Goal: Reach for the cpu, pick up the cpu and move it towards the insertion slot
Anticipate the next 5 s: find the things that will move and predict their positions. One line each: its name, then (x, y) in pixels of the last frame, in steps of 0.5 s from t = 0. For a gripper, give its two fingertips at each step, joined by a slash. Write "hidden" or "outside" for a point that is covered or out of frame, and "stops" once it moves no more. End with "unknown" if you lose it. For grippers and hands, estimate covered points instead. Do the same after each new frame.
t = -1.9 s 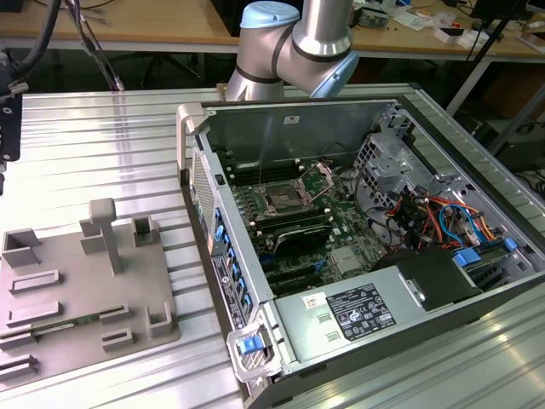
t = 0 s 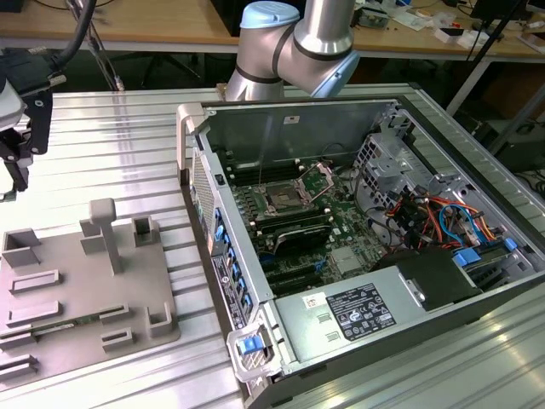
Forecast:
square silver CPU chip: (0, 182) (0, 180) (0, 178) (0, 176) (0, 174) (0, 172) (0, 170) (1, 168) (9, 167) (17, 167) (24, 167)
gripper: (26, 198)/outside (26, 198)/outside (25, 194)/outside (23, 191)/outside (23, 191)/outside (34, 189)/outside (39, 189)/outside (37, 185)/outside (37, 185)/outside (43, 184)/outside (51, 183)/outside

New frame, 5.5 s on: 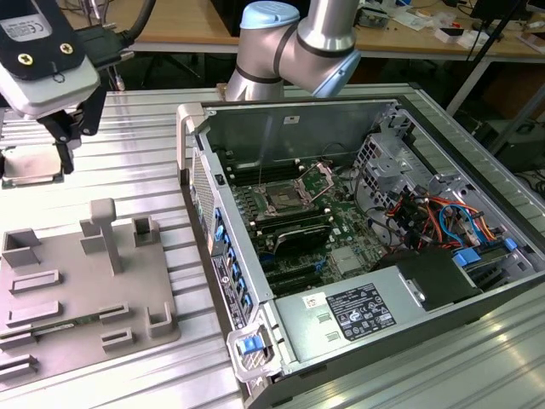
square silver CPU chip: (32, 166) (42, 165) (53, 164) (63, 163) (66, 163) (67, 163) (67, 163) (72, 162) (73, 160) stops
gripper: (69, 181)/(13, 188) (81, 179)/(27, 186) (90, 178)/(37, 184) (97, 177)/(44, 183) (98, 177)/(45, 183) (98, 177)/(46, 183) (99, 177)/(46, 183) (104, 176)/(52, 182) stops

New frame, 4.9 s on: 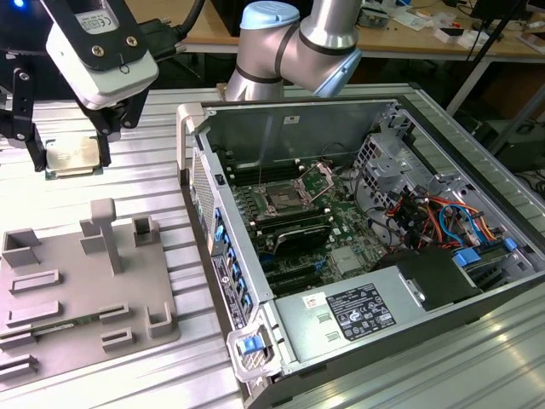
square silver CPU chip: (73, 158) (78, 157) (85, 156) (95, 156) (111, 155) (130, 154) (141, 153) (148, 153) (152, 153) (156, 152) (160, 152)
gripper: (105, 173)/(52, 179) (108, 172)/(56, 179) (114, 171)/(62, 178) (124, 170)/(73, 176) (141, 168)/(92, 174) (155, 167)/(107, 173) (164, 167)/(117, 172) (170, 166)/(125, 172) (174, 166)/(129, 171) (180, 165)/(135, 171) (185, 165)/(141, 170)

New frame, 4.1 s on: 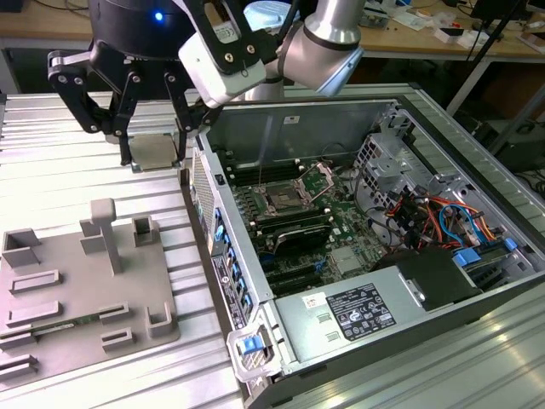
square silver CPU chip: (153, 153) (157, 152) (161, 152) (165, 152) (169, 151) (174, 151) (181, 150) (198, 146) (210, 139) (220, 137) (229, 135)
gripper: (175, 166)/(130, 171) (181, 165)/(136, 171) (185, 165)/(141, 170) (186, 165)/(142, 170) (186, 165)/(142, 170) (190, 164)/(146, 170) (203, 163)/(161, 168) (216, 160)/(175, 165) (225, 153)/(187, 157) (234, 149)/(196, 153) (245, 146)/(209, 150)

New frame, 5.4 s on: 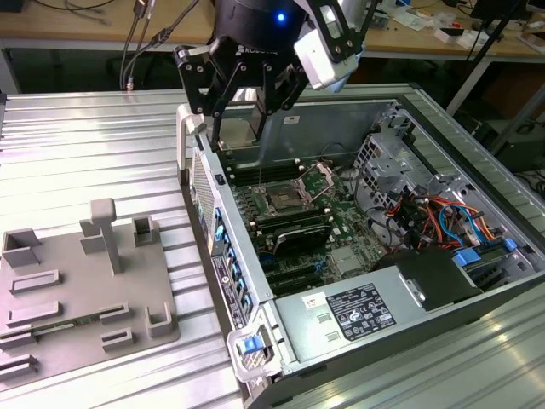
square silver CPU chip: (237, 134) (244, 133) (251, 133) (259, 133) (266, 132) (276, 132) (283, 131) (289, 130) (295, 129) (303, 127) (308, 123)
gripper: (250, 145)/(214, 149) (250, 145)/(215, 149) (259, 144)/(224, 148) (270, 143)/(236, 147) (278, 142)/(245, 146) (286, 142)/(254, 145) (293, 141)/(262, 144) (299, 140)/(268, 144) (303, 139)/(273, 142) (311, 136)/(282, 139) (314, 131)/(286, 134)

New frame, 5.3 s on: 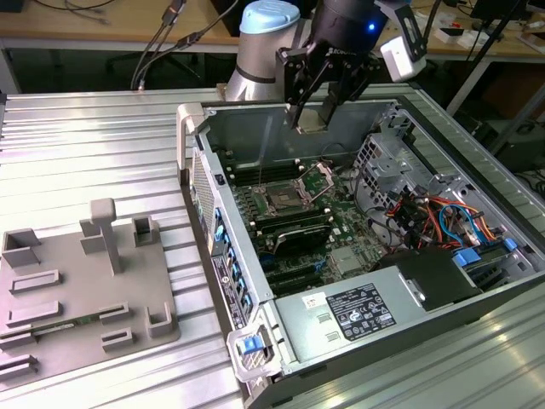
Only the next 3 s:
gripper: (317, 129)/(290, 132) (323, 127)/(296, 129) (327, 126)/(301, 128) stops

